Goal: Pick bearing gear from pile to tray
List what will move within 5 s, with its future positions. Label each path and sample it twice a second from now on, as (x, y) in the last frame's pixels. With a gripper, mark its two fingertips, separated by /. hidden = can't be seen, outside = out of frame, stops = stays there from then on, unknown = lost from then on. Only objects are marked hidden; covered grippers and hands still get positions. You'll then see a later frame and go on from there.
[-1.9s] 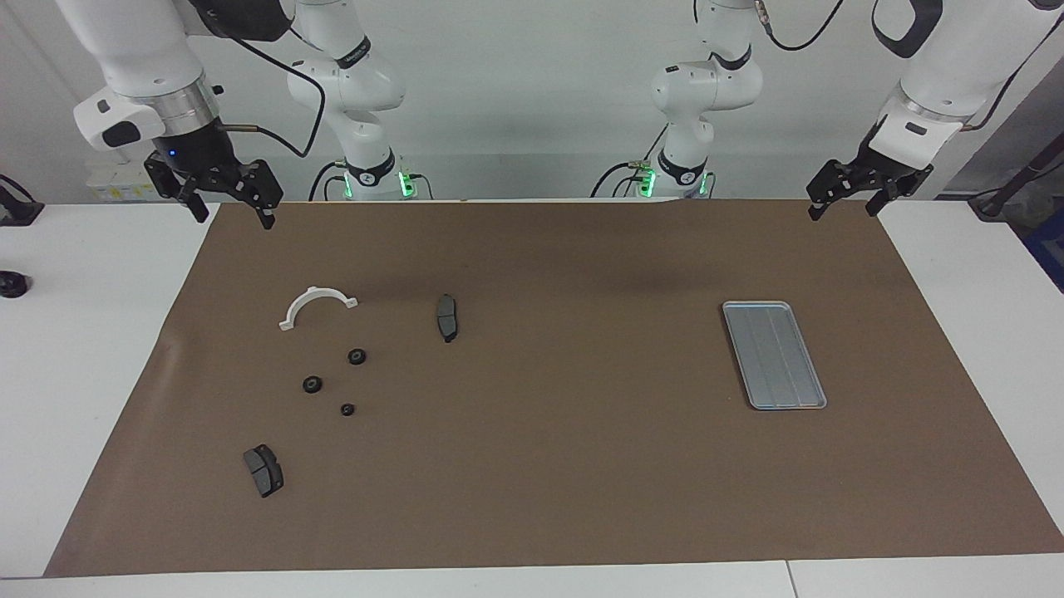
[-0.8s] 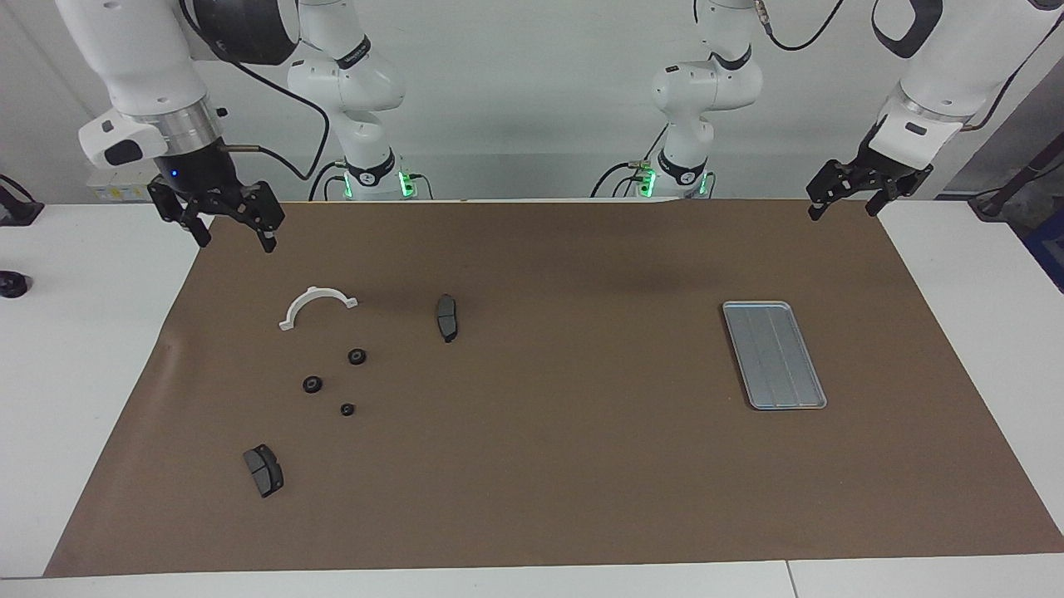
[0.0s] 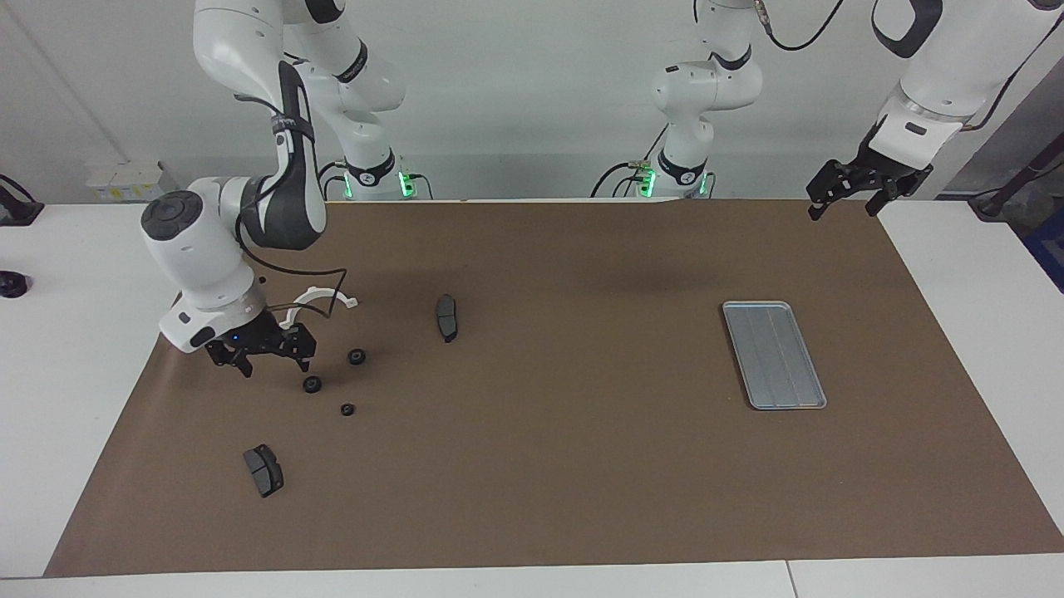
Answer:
black bearing gear: (313, 384) (313, 384) (313, 384) (313, 384) (312, 384) (323, 375) (430, 352) (529, 349) (549, 366) stops
robot's left gripper: (817, 215)/(870, 210) (817, 215)/(870, 210) (817, 215)/(870, 210) (817, 215)/(870, 210) (817, 215)/(870, 210) (817, 215)/(870, 210) (817, 214)/(870, 210) (809, 210)/(862, 207) (800, 227)/(853, 223) (677, 268)/(729, 265) (581, 329)/(633, 328)
robot's right gripper: (250, 373)/(303, 368) (270, 390)/(320, 379) (293, 394)/(331, 384) (294, 393)/(327, 385) (300, 391)/(322, 385) (305, 383)/(323, 380) (424, 356)/(443, 356) (525, 351)/(543, 351) (542, 369)/(565, 370) (467, 364)/(517, 369) (330, 356)/(382, 353)

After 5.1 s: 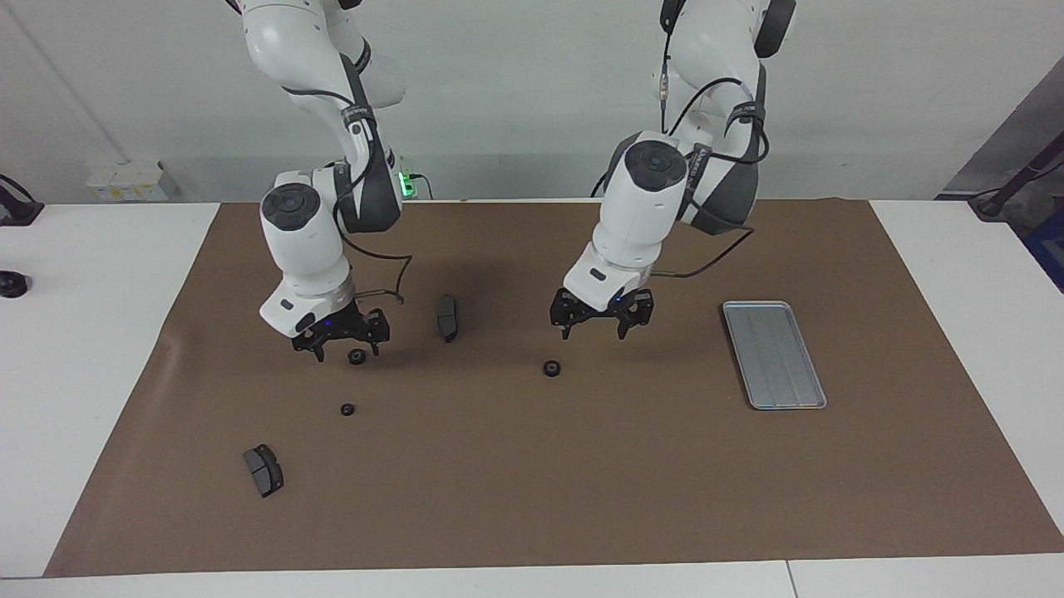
black bearing gear: (550, 369) (550, 369) (550, 369) (550, 369) (550, 369) (550, 369) (549, 367) (601, 386) (726, 388) (790, 368) (781, 352)
black bearing gear: (356, 355) (356, 355) (356, 355) (356, 355) (356, 355) (342, 333) (352, 315) (387, 311) (500, 319) (569, 338) (574, 357)
robot's left gripper: (568, 335)/(619, 335) (530, 364)/(577, 366) (533, 368)/(579, 372) (526, 363)/(571, 368) (527, 362)/(571, 368) (532, 364)/(566, 370) (539, 367)/(557, 370) (581, 384)/(598, 385) (720, 395)/(738, 393) (788, 363)/(804, 362) (775, 349)/(799, 350)
robot's right gripper: (324, 358)/(374, 353) (331, 362)/(376, 353) (342, 358)/(369, 353) (347, 358)/(366, 353) (349, 356)/(366, 353) (335, 332)/(354, 331) (344, 312)/(363, 312) (369, 308)/(388, 309) (502, 320)/(519, 321) (568, 344)/(585, 345) (553, 353)/(588, 356)

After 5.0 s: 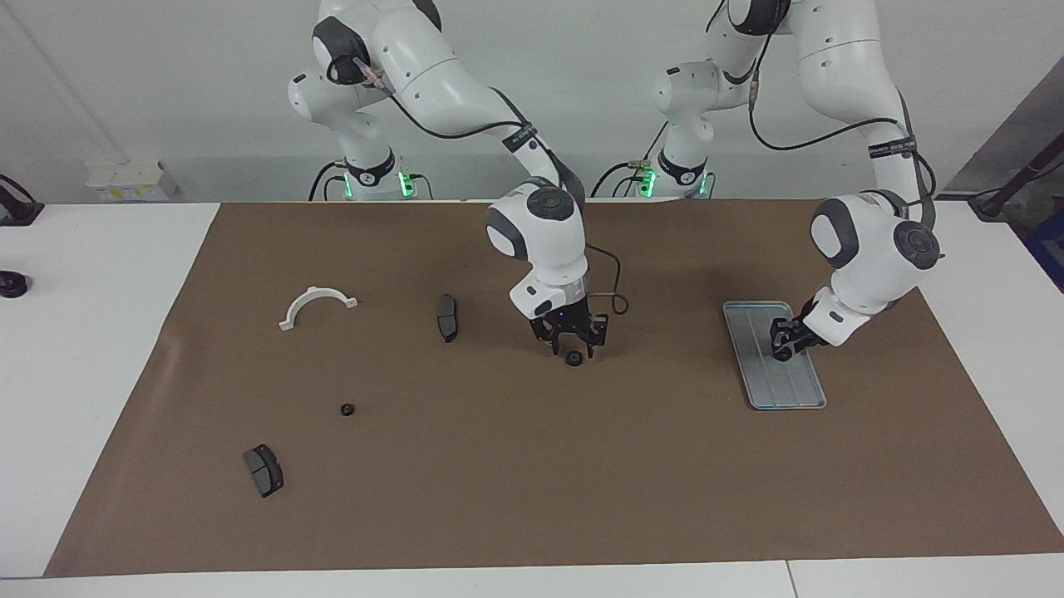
black bearing gear: (574, 357) (574, 357) (574, 357) (574, 357) (574, 357) (574, 357) (574, 357) (611, 372) (701, 378) (763, 353) (755, 337)
small black bearing gear: (348, 409) (348, 409) (348, 409) (348, 409) (348, 409) (348, 409) (348, 409) (349, 390) (432, 354) (536, 344) (559, 365)
robot's left gripper: (776, 350)/(797, 350) (771, 354)/(815, 355) (654, 354)/(699, 349) (550, 341)/(595, 340) (547, 364)/(592, 364) (555, 365)/(590, 365) (565, 362)/(581, 362) (589, 370)/(606, 369) (700, 390)/(718, 389) (759, 358)/(776, 359) (753, 340)/(769, 343)
robot's right gripper: (558, 353)/(589, 356) (440, 336)/(491, 347) (302, 371)/(356, 371) (315, 396)/(354, 393) (329, 409)/(355, 407) (334, 408)/(359, 406) (341, 409)/(353, 408) (334, 398)/(347, 398) (423, 349)/(435, 351) (531, 343)/(543, 344) (561, 361)/(573, 362)

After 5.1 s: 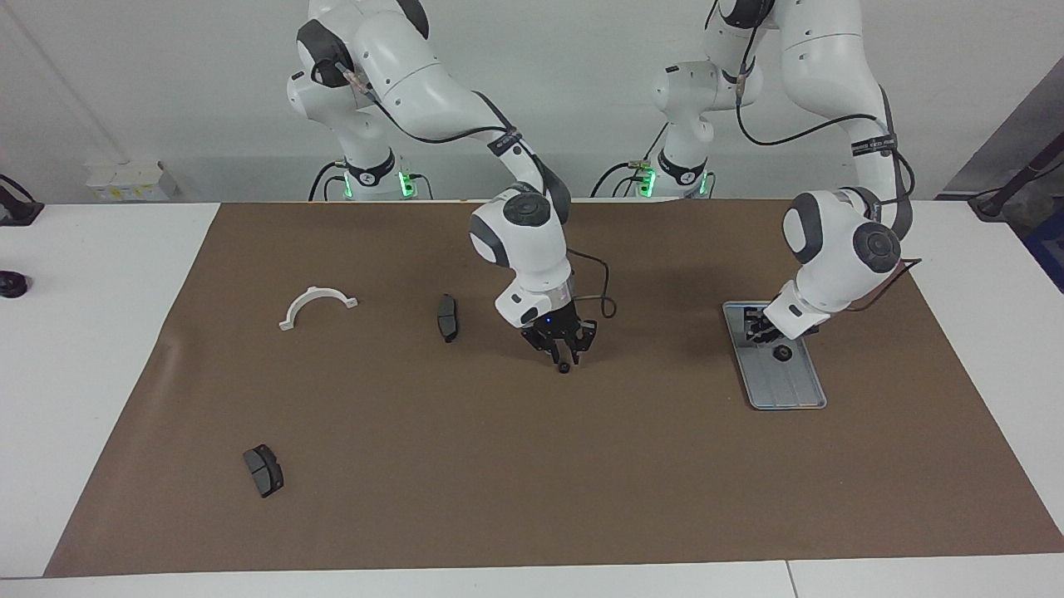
small black bearing gear: (562, 369) (562, 369) (562, 369) (562, 369) (562, 369) (562, 369) (562, 369) (562, 369) (563, 368) (636, 386) (734, 391)
robot's left gripper: (751, 338)/(767, 340) (743, 328)/(783, 333) (694, 343)/(739, 348) (585, 339)/(631, 344) (547, 363)/(594, 369) (552, 370)/(592, 376) (543, 363)/(577, 369) (548, 368)/(575, 372) (557, 369)/(568, 371) (618, 384)/(630, 385) (749, 401)/(761, 401)
robot's right gripper: (559, 362)/(575, 363) (484, 367)/(533, 373) (316, 355)/(372, 367) (283, 280)/(337, 295) (235, 233)/(289, 249) (170, 194)/(228, 205) (187, 192)/(247, 202) (191, 191)/(251, 200) (206, 205)/(265, 213) (216, 208)/(275, 216) (215, 207)/(274, 216)

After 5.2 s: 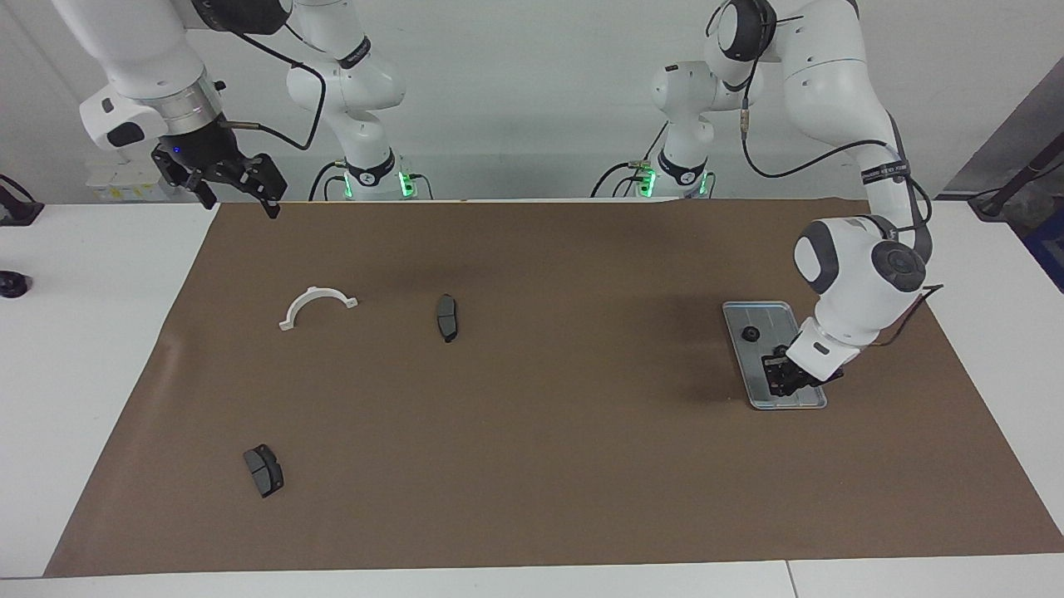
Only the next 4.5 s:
robot's left gripper: (774, 392)/(786, 392) (775, 380)/(809, 383) (794, 347)/(845, 351) (799, 268)/(852, 268) (786, 214)/(839, 214) (788, 222)/(841, 222) (796, 232)/(848, 228) stops

